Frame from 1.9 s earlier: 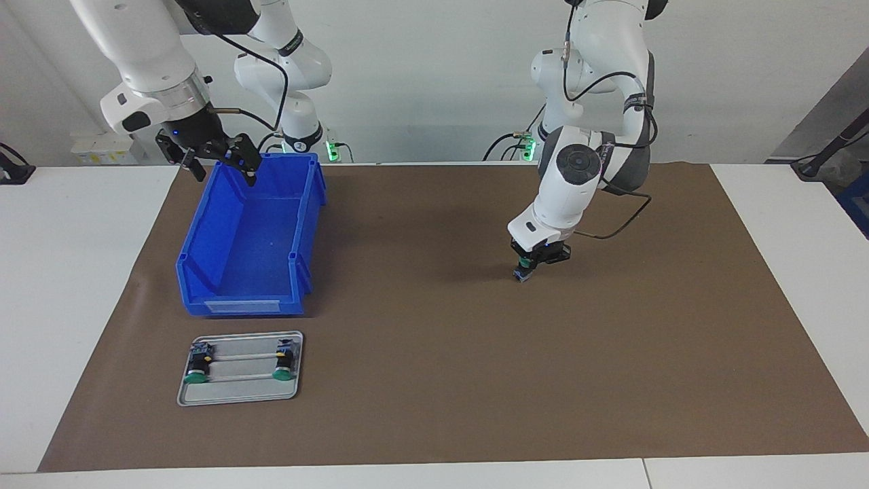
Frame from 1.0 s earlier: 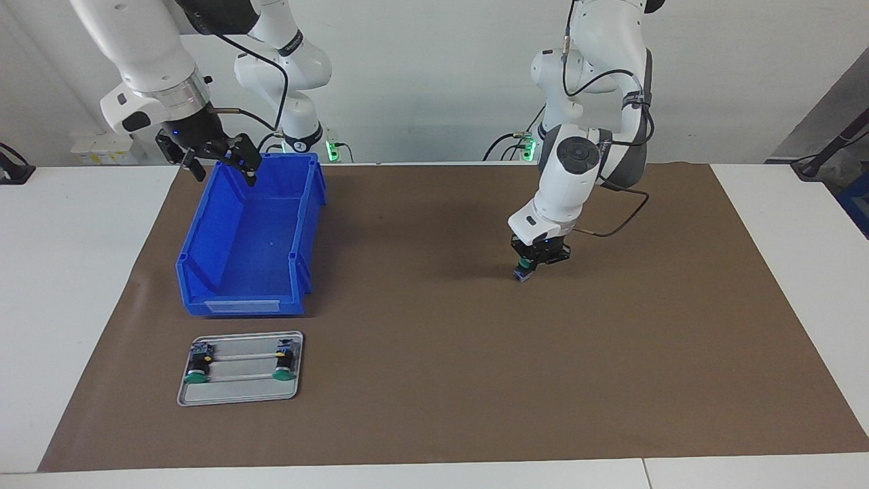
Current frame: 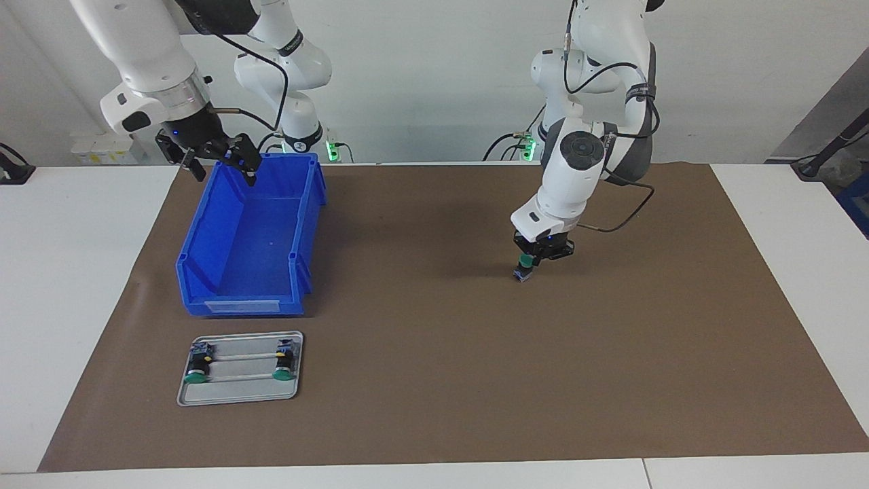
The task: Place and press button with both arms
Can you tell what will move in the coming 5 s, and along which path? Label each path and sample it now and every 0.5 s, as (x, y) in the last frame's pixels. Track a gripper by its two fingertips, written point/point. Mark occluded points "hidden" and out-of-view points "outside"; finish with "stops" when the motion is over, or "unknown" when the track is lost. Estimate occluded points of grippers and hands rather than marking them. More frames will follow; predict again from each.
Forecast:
robot's left gripper: (535, 263)/(536, 263) (558, 237)/(561, 237) (607, 189)/(639, 189) (629, 174)/(664, 172) (627, 191)/(661, 190) (627, 193)/(660, 192) (625, 192)/(660, 190) (621, 191)/(662, 189) (624, 191)/(665, 189) (628, 191)/(669, 188) (604, 190)/(647, 190)
robot's right gripper: (204, 177)/(251, 182) (204, 177)/(251, 182) (204, 177)/(251, 182) (204, 177)/(251, 182) (205, 177)/(252, 182) (246, 182)/(295, 182) (392, 211)/(435, 213) (484, 237)/(520, 245) (510, 258)/(546, 267) (512, 259)/(542, 267) (515, 263)/(533, 268)

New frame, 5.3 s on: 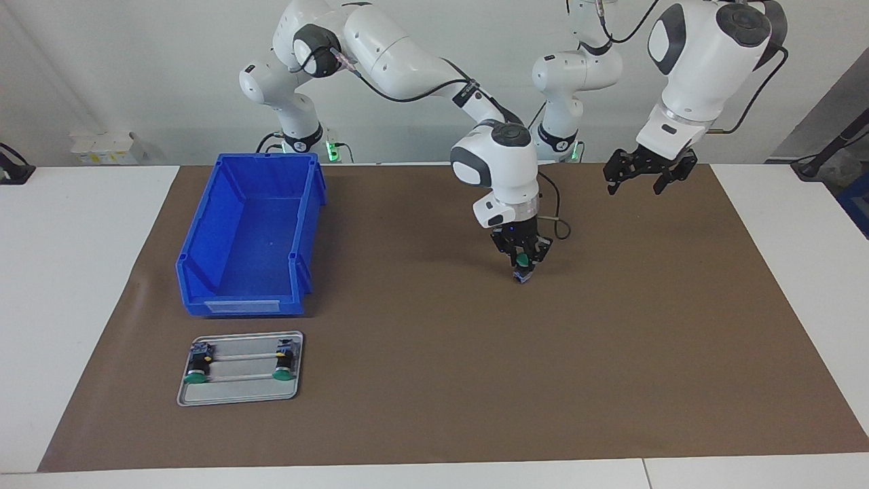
green push button: (523, 268) (476, 272) (358, 268) (245, 259) (246, 252) (266, 257) stops
robot's right gripper: (516, 266)/(531, 270) (471, 269)/(489, 273) (332, 270)/(351, 270) (228, 255)/(245, 251) (249, 256)/(264, 251) (260, 259)/(275, 254) (254, 261)/(270, 255) (238, 261)/(274, 251) (215, 254)/(258, 251) (201, 210)/(248, 212) (167, 161)/(216, 167)

